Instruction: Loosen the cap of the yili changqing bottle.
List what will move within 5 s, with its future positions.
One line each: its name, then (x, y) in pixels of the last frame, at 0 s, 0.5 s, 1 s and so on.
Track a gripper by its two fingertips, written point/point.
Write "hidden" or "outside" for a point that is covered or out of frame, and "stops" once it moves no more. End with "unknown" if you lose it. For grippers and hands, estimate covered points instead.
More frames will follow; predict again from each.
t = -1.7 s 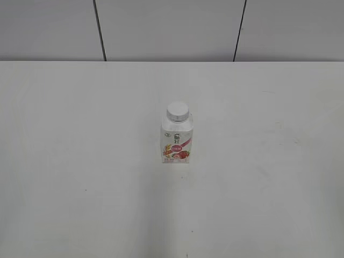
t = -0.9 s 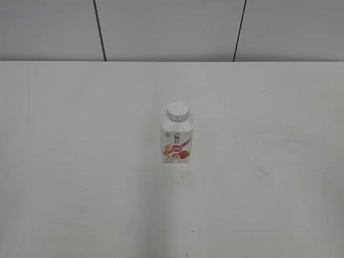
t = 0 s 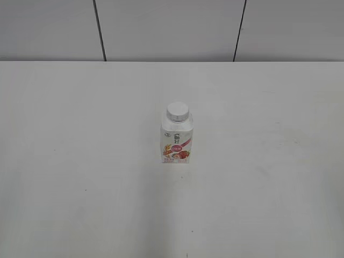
robot's left gripper: outside outside outside outside outside outside (11, 86)/(34, 90) (83, 107)/(95, 117) (111, 118)/(119, 136) (141, 123)/(146, 142) (165, 126)/(169, 146)

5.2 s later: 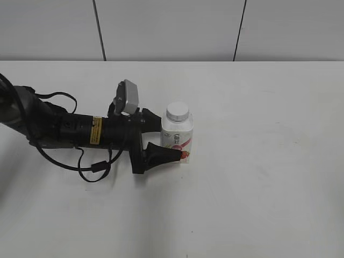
robot's right gripper: outside outside outside outside outside (260, 91)/(284, 86) (189, 85)/(213, 84) (170, 101)/(193, 100) (164, 105)/(192, 103) (160, 109)/(187, 107) (166, 110)/(193, 106)

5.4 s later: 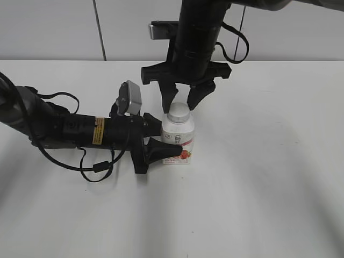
robot's right gripper: (168, 110)/(189, 107) (167, 111)/(186, 108) (169, 117)/(178, 105) (174, 119)/(174, 105) (162, 101)/(170, 81) (152, 91)/(179, 86) (163, 101)/(192, 96) (165, 111)/(193, 105) (167, 113)/(191, 108) (169, 114)/(187, 109) (175, 119)/(179, 105)

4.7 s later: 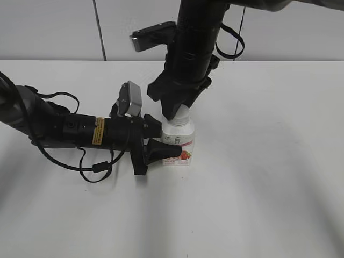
robot's right gripper: (171, 117)/(184, 107) (178, 120)/(177, 105) (179, 122)/(180, 100) (165, 101)/(190, 90) (165, 109)/(192, 105) (168, 111)/(189, 109) (169, 113)/(187, 108) (174, 119)/(174, 105) (173, 108)/(173, 97) (174, 95)/(178, 85) (162, 97)/(187, 90)

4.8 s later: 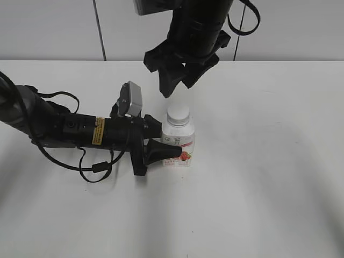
white yogurt bottle: (178, 139) (178, 139) (178, 139) (179, 139) (179, 139) (178, 139) (178, 139) (178, 137) (177, 130) stops
white bottle cap: (178, 112) (179, 112) (179, 112) (180, 110) (180, 105) (207, 100) (259, 98) (280, 124) (269, 138) (263, 146) (261, 146)
robot's left gripper: (173, 138)/(175, 151) (173, 138)/(175, 151) (173, 138)/(175, 151) (175, 136)/(176, 149) (173, 139)/(175, 152) (173, 139)/(175, 152) (173, 139)/(175, 152) (174, 136)/(176, 149) (171, 128)/(175, 139) (171, 129)/(175, 140) (161, 127)/(166, 146)
robot's right gripper: (166, 94)/(184, 86) (163, 111)/(189, 105) (169, 121)/(188, 116) (170, 116)/(190, 111) (176, 113)/(182, 99) (186, 101)/(193, 87) (254, 107)/(264, 96) (267, 128)/(283, 122) (257, 147)/(274, 145) (249, 148)/(275, 147) (253, 132)/(279, 130)

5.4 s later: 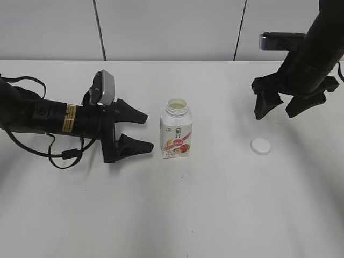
robot's left gripper: (144, 125)/(146, 145) (120, 116)/(121, 136) (61, 52)/(79, 68) outside/(20, 55) outside/(23, 109) outside/(11, 111) outside outside outside outside outside
robot's right gripper: (258, 117)/(286, 114) (266, 97)/(294, 94) (269, 61)/(298, 57) (288, 56)/(319, 48) (318, 64)/outside (341, 51)/outside outside outside outside outside outside

